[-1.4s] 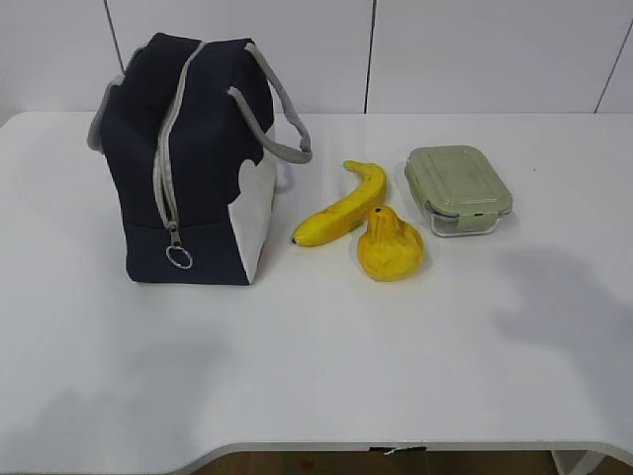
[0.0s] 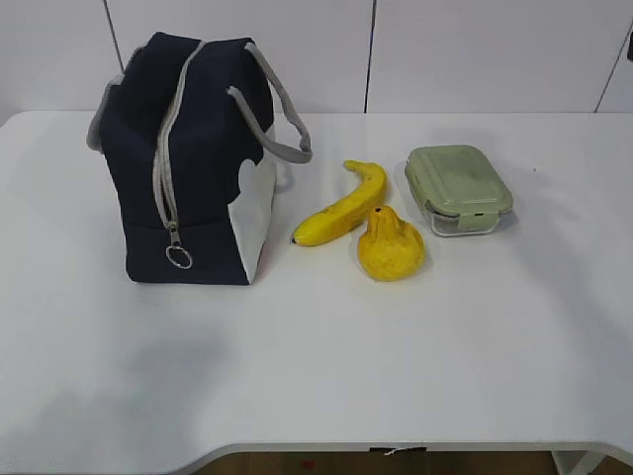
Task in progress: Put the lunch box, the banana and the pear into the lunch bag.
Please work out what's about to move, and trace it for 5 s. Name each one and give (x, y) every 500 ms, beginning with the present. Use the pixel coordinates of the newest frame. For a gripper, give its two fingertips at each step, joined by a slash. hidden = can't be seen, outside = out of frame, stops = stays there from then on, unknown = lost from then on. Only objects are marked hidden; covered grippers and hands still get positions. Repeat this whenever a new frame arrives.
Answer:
robot's right gripper: outside (596, 86)/outside (543, 64)/(578, 68) (526, 91)/(553, 102) (538, 115)/(559, 127) (521, 141)/(550, 156) (509, 148)/(538, 166) (502, 142)/(529, 160) (495, 147)/(522, 167) (498, 131)/(529, 149) (516, 121)/(554, 139)

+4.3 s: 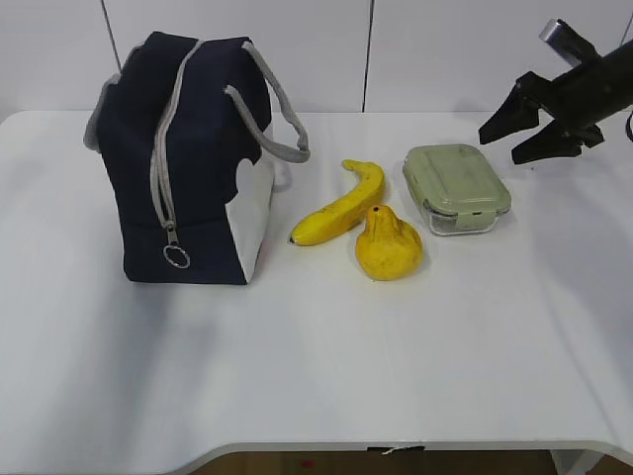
robot's right gripper: (493, 139)/(524, 157) (507, 128)/(542, 146) (520, 130)/(559, 148) (505, 153)/(536, 163) (495, 161)/(523, 170) (488, 162)/(514, 177) (494, 164)/(519, 180) (500, 154)/(523, 171) (495, 159)/(516, 177) (490, 165)/(510, 184) (476, 166)/(496, 184)

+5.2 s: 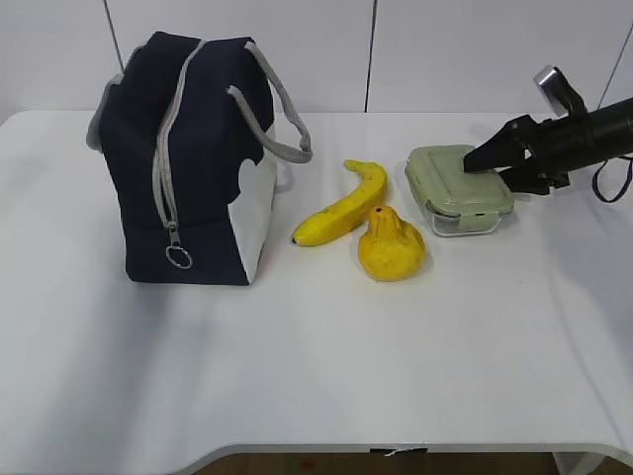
green-lidded lunch box: (459, 189) (458, 189) (457, 189) (456, 189) (457, 188) (459, 179) (462, 162) (475, 104) (483, 69) (486, 63) (486, 63)
robot's left gripper: outside outside outside outside outside outside outside outside/(18, 8) (78, 25)/outside (121, 67)/(143, 45) (135, 90)/(156, 73)
robot's right gripper: (475, 167)/(495, 185) (478, 171)/(493, 184) (478, 170)/(492, 183) (478, 170)/(491, 183) (477, 168)/(491, 181) (482, 155)/(496, 168) (486, 136)/(500, 152) (501, 75)/(516, 95) (509, 40)/(524, 63) (512, 33)/(526, 55) (512, 33)/(526, 55)

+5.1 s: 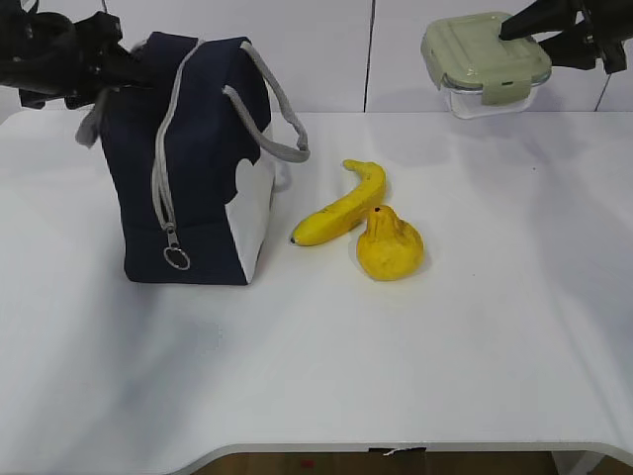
navy lunch bag: (190, 161) (200, 155) (196, 160) (211, 164) (218, 164) (225, 162) (237, 154) (219, 154) (225, 151) (232, 150) (235, 154)
green-lidded lunch box: (486, 63) (489, 46) (463, 33) (389, 26) (345, 59) (307, 104) (255, 127) (234, 145) (230, 155) (232, 167) (237, 183)
robot's left gripper: (139, 89)/(154, 78) (160, 70)/(160, 70) (158, 59)/(158, 59) (164, 58)/(165, 57) (216, 50)/(216, 50) (220, 44)/(220, 44) (220, 37)/(220, 36) (220, 34)/(220, 33) (222, 29)/(222, 29) (222, 29)/(222, 29) (190, 32)/(190, 32)
robot's right gripper: (512, 33)/(526, 55) (517, 14)/(532, 39) outside/(506, 23) outside/(431, 6) outside/(377, 23) (335, 63)/(361, 83) (251, 88)/(280, 103) (223, 91)/(253, 99) (223, 119)/(252, 126) (214, 113)/(247, 122) (205, 104)/(243, 114)

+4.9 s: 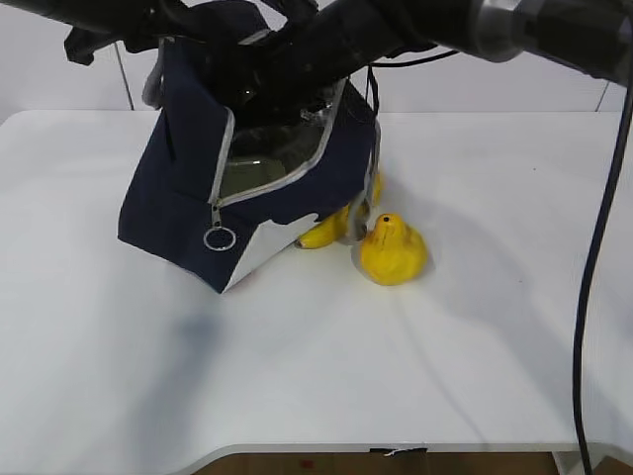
navy lunch bag: (242, 154) (210, 154) (198, 160) (186, 167) stops
green-lidded lunch box: (247, 180) (204, 192) hidden hidden hidden hidden hidden hidden hidden hidden hidden
yellow banana: (347, 210) (348, 209) (348, 209) (348, 209) (348, 209) (348, 209) (348, 209) (348, 209) (348, 209) (348, 208) (351, 190)
robot's left gripper: (202, 30)/(202, 30) (158, 48)/(158, 48) (150, 60)/(150, 60) (152, 85)/(152, 85) stops
robot's right gripper: (205, 108)/(243, 119) (247, 78)/(287, 80) (344, 64)/(387, 61) (377, 107)/(417, 107) (367, 166)/(405, 167) (363, 179)/(400, 183) (358, 172)/(395, 179) (357, 177)/(394, 183) (358, 178)/(392, 184) (364, 181)/(386, 185) (365, 160)/(387, 163)

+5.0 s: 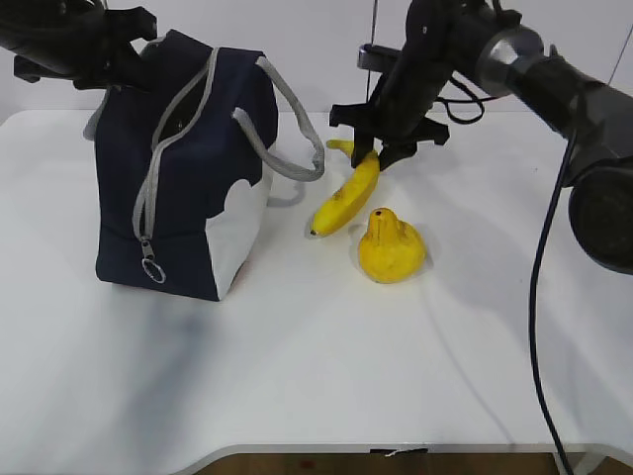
navy lunch bag: (184, 168) (185, 167) (188, 165) (193, 162) (199, 160) (199, 158) (197, 157) (196, 155) stops
yellow banana: (351, 190) (367, 118) (348, 52) (279, 22) (213, 69) (241, 104) (228, 122) (216, 139) (208, 148) stops
robot's left gripper: (153, 83)/(153, 83) (153, 82)/(153, 82) (154, 77)/(154, 77) (164, 67)/(164, 67) (165, 60)/(165, 60) (155, 52)/(155, 52) (151, 41)/(151, 41) (152, 42)/(152, 42) (153, 50)/(153, 50) stops
robot's right gripper: (365, 160)/(387, 163) (405, 71)/(427, 76) (379, 8)/(400, 19) outside (225, 40)/(249, 52) (267, 75)/(290, 79) (246, 110)/(269, 112) (229, 105)/(274, 109) outside outside (322, 36)/(374, 23)

